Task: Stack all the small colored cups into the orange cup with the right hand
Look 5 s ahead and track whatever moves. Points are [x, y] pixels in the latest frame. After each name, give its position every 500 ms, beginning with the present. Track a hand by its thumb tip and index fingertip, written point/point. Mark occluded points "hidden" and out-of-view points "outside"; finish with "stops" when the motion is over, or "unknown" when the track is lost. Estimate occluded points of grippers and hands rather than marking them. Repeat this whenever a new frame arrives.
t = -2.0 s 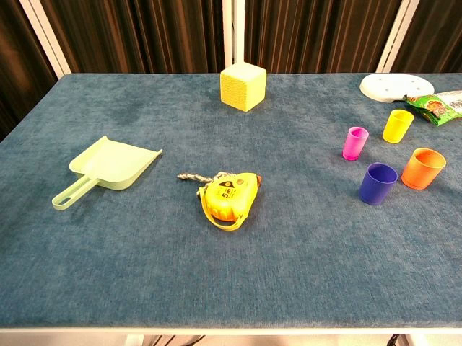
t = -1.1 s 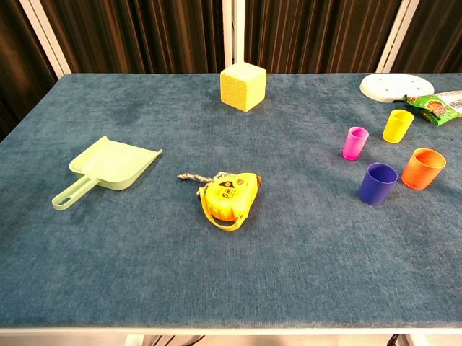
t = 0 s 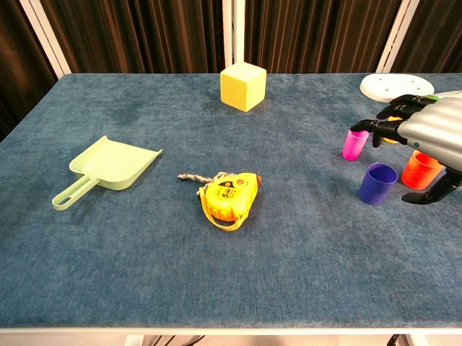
dark blue cup: [378, 183] [378, 183] [379, 184] [390, 172] [421, 139] [436, 141] [432, 155] [422, 167] stops
right robot hand: [403, 197]/[351, 129] [394, 196]/[360, 150] [387, 197]/[367, 166] [393, 186]/[379, 157] [420, 155]/[411, 124] [436, 156]/[428, 126] [438, 160]/[425, 127] [445, 148]/[427, 107] [452, 122]/[443, 77] [418, 122]/[403, 84] [400, 133]/[389, 102]

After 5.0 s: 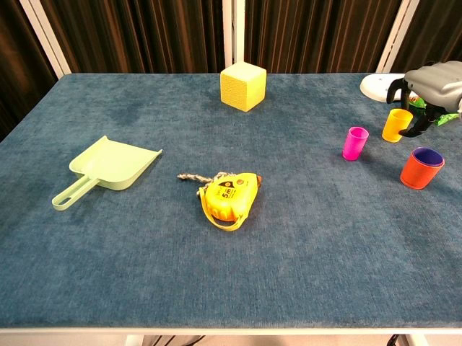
yellow cup: [397, 125] [396, 119] [426, 105] [443, 135] [439, 146] [423, 165] stops
right robot hand: [400, 133]/[389, 102] [396, 128]/[392, 104] [429, 115]/[422, 88] [448, 145]/[437, 120] [446, 158]/[431, 130] [461, 143]/[435, 95] outside outside outside outside outside

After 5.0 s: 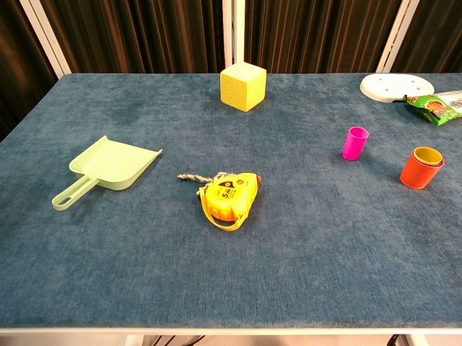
light blue cup: hidden [446, 133] [441, 145] [424, 162] stops
pink cup: [355, 143] [355, 143] [355, 143] [355, 143] [355, 143] [355, 144] [356, 144] [357, 138] [396, 115] [425, 121] [438, 132]
right robot hand: outside [438, 141]/[436, 123] [432, 153]/[431, 135] [424, 148]/[393, 91] [381, 149]/[359, 107] [366, 152]/[354, 123] [359, 154]/[350, 132] [356, 148]/[351, 130] [395, 126]/[390, 107] [425, 131]/[418, 112] [438, 142]/[429, 124]

